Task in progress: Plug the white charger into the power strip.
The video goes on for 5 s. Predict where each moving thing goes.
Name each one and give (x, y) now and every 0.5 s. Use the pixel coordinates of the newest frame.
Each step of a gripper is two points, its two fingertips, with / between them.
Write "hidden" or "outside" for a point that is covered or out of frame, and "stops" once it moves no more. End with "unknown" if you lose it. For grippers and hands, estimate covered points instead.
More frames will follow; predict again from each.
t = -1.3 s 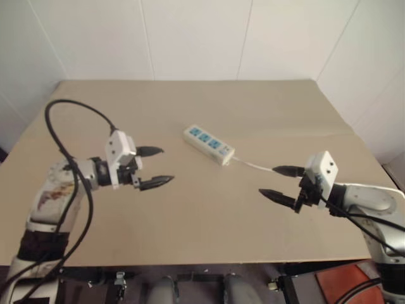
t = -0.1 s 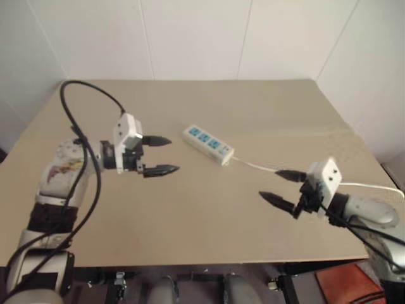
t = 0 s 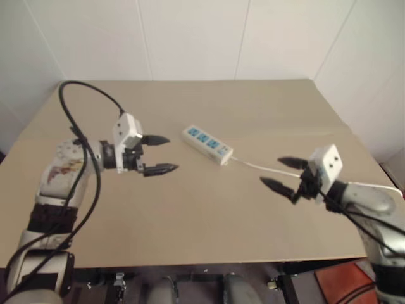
white power strip with blue sockets: (208, 144) (208, 144) (208, 144) (208, 144) (208, 144) (210, 152) (202, 180) (191, 197) (187, 198) (185, 198) (184, 197)
left gripper: (170, 141)/(179, 166) (168, 142)/(179, 167) (167, 144)/(178, 168) (165, 145)/(178, 169) (166, 144)/(180, 168) (160, 134)/(174, 159) (156, 132)/(163, 158) (139, 141)/(143, 163) (128, 150)/(133, 169) (128, 156)/(135, 177) (128, 159)/(132, 179)
right gripper: (277, 159)/(259, 178) (260, 155)/(243, 171) (243, 151)/(226, 164) (228, 147)/(212, 159) (226, 146)/(211, 158) (231, 154)/(218, 169) (227, 173)/(219, 194) (218, 184)/(213, 209) (213, 185)/(208, 210) (211, 184)/(206, 209) (209, 184)/(205, 209)

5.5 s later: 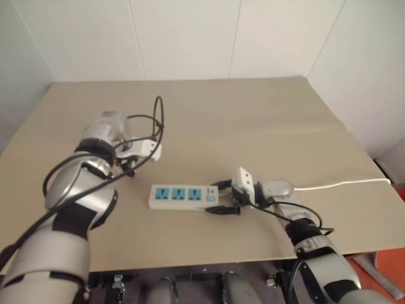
white charger: (127, 167) (132, 163) (169, 160) (187, 172) (191, 184) (195, 187) (195, 188) (195, 189) (194, 193) (194, 195) (193, 197)
left gripper: (130, 163)/(134, 177) (134, 160)/(138, 172) (174, 151)/(176, 163) (193, 162)/(195, 173) (197, 174)/(199, 184) (201, 177)/(202, 188) (201, 178)/(202, 189) (201, 179)/(202, 189) (199, 183)/(201, 195) (199, 186)/(201, 197) (195, 188)/(196, 203)

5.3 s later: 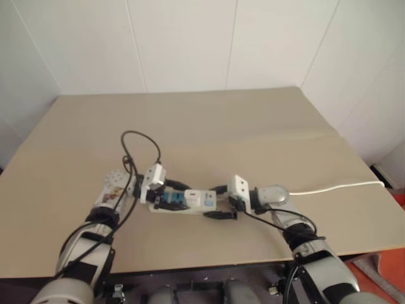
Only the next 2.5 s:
white charger: (192, 198) (192, 199) (198, 196) stops
left gripper: (191, 188)/(190, 208) (180, 188)/(177, 215) (132, 171)/(131, 200) (133, 181)/(134, 209) (137, 167)/(139, 193) (138, 156)/(141, 181)
right gripper: (209, 189)/(202, 214) (210, 189)/(205, 214) (227, 188)/(225, 213) (258, 171)/(256, 199) (253, 168)/(249, 195) (248, 160)/(243, 185)

